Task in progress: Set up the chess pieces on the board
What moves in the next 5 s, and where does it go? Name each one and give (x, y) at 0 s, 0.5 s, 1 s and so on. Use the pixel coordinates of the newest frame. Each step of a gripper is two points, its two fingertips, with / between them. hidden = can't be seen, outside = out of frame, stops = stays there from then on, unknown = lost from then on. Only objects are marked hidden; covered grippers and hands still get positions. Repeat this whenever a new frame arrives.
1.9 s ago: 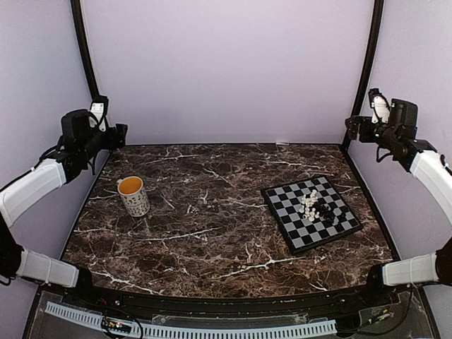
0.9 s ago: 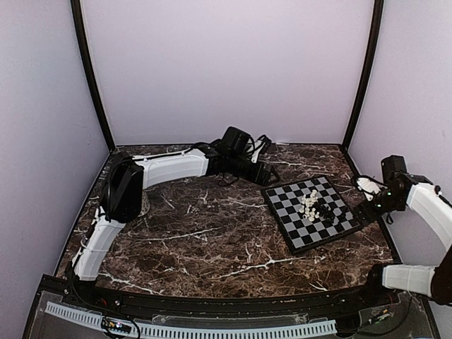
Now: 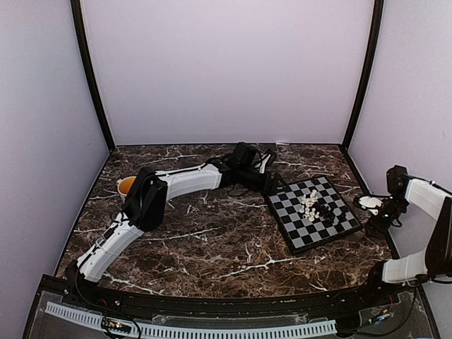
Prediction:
black and grey chessboard: (311, 213) (311, 213) (310, 212) (303, 211) (285, 208) (268, 207) (250, 206) (242, 209) stops
white chess bishop: (302, 210) (302, 210) (302, 209) (296, 210) (283, 211) (267, 210) (252, 209) (243, 213) stops
white chess bishop: (311, 218) (311, 218) (311, 217) (307, 216) (296, 212) (279, 208) (263, 205) (255, 208) stops
white chess knight: (314, 194) (314, 194) (313, 193) (304, 192) (279, 191) (255, 192) (232, 193) (225, 197) stops
white chess pawn: (303, 200) (303, 200) (302, 200) (295, 199) (275, 200) (256, 202) (236, 203) (228, 207) stops
left gripper: (285, 184)/(270, 195) (283, 177)/(270, 186) (280, 178)/(268, 185) (272, 188)/(257, 198) (254, 204)/(239, 211) (239, 218)/(226, 224) (223, 232)/(212, 237) (213, 236)/(203, 243) (210, 213)/(199, 223) (224, 198)/(213, 208) (230, 203)/(218, 211)
right gripper: (364, 226)/(371, 236) (362, 225)/(369, 234) (358, 223)/(366, 232) (348, 218)/(356, 226) (328, 206)/(336, 213) (311, 206)/(317, 213) (293, 206)/(299, 213) (289, 215)/(295, 224) (302, 218)/(311, 225) (319, 217)/(329, 226) (320, 207)/(331, 217)

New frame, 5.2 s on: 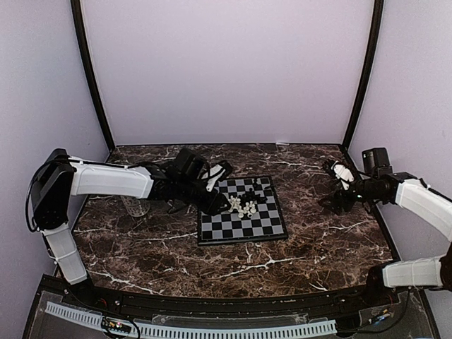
white chess bishop: (241, 214) (241, 214) (241, 214) (241, 214) (241, 214) (241, 214) (239, 216) (225, 215) (213, 225) (213, 234) (216, 234)
left gripper: (231, 206)/(218, 214) (246, 208)/(234, 217) (243, 212)/(233, 218) (242, 212)/(234, 217) (242, 210)/(234, 216) (241, 212)/(236, 216) (239, 213)/(235, 217) (226, 212)/(221, 216) (214, 222)/(209, 226) (215, 231)/(210, 234) (218, 231)/(212, 235)
right gripper: (318, 202)/(330, 212) (312, 205)/(328, 214) (316, 206)/(330, 215) (316, 208)/(330, 216) stops

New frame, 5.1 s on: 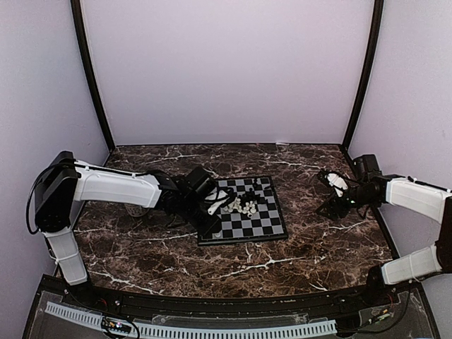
white chess bishop: (253, 209) (253, 209) (253, 209) (253, 209) (253, 209) (253, 209) (254, 208) (258, 210) (256, 224) (256, 229) (257, 230)
left gripper: (219, 230)/(213, 234) (220, 229)/(212, 234) (221, 229)/(212, 234) (220, 205)/(209, 211) (210, 171)/(201, 178) (203, 168)/(194, 177) stops
right gripper: (315, 211)/(330, 219) (314, 212)/(329, 220) (314, 213)/(329, 220) (298, 199)/(311, 206) (264, 193)/(273, 198) (251, 202)/(257, 205) (252, 204)/(256, 205) (256, 207)/(260, 208) (254, 220)/(258, 222) (254, 225)/(259, 227) (254, 226)/(261, 227)

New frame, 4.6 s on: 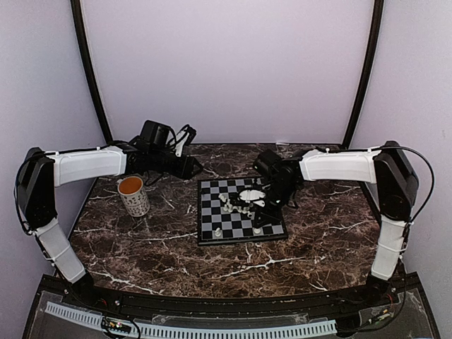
white chess knight: (223, 198) (223, 198) (223, 198) (223, 198) (223, 198) (223, 198) (219, 200) (218, 202) (217, 202) (216, 196) (224, 185)
left gripper: (203, 168)/(194, 177) (204, 170)/(194, 178) (207, 182)/(196, 189) (222, 184)/(210, 191) (227, 192)/(216, 197) (225, 195)/(218, 199) (221, 198)/(215, 203) (220, 200)/(214, 204) (218, 201)/(213, 204) (215, 195)/(211, 200) (222, 185)/(219, 189)
right gripper: (254, 225)/(259, 227) (254, 226)/(261, 228) (259, 210)/(269, 212) (268, 208)/(278, 211) (273, 203)/(283, 207) (274, 202)/(285, 206) (274, 202)/(285, 206) (271, 204)/(281, 208) (268, 204)/(278, 207) (265, 196)/(273, 200) (254, 186)/(260, 190)

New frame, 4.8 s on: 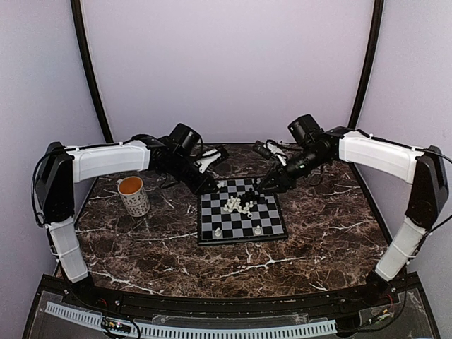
white chess knight: (220, 185) (229, 184) (237, 183) (238, 186) (241, 189) (256, 200) (270, 220) (271, 230) stops
left gripper: (219, 185)/(215, 189) (227, 184)/(224, 188) (235, 184)/(232, 187) (235, 185)/(231, 190) (236, 187)/(229, 193) (221, 187)/(209, 194) (206, 179)/(195, 188) (208, 177)/(195, 187) (208, 177)/(195, 187) (208, 179)/(196, 188) (212, 185)/(201, 193)
right gripper: (257, 188)/(265, 192) (248, 182)/(254, 187) (239, 177)/(243, 182) (240, 180)/(244, 185) (242, 185)/(246, 188) (257, 196)/(261, 199) (270, 216)/(274, 219) (270, 226)/(275, 229) (267, 226)/(272, 228) (266, 226)/(272, 228) (269, 221)/(278, 222)

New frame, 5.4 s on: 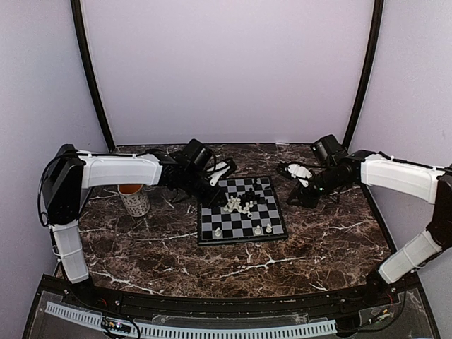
white chess pawn: (226, 208) (226, 208) (226, 208) (227, 207) (227, 207) (227, 207) (226, 206) (211, 212) (208, 225) stops
left gripper: (227, 202)/(219, 207) (228, 204)/(221, 208) (229, 204)/(222, 208) (223, 202)/(215, 208) (225, 194)/(217, 200) (228, 201)/(222, 205) (228, 203)/(223, 206) (214, 208)/(208, 211) (211, 221)/(205, 224) stops

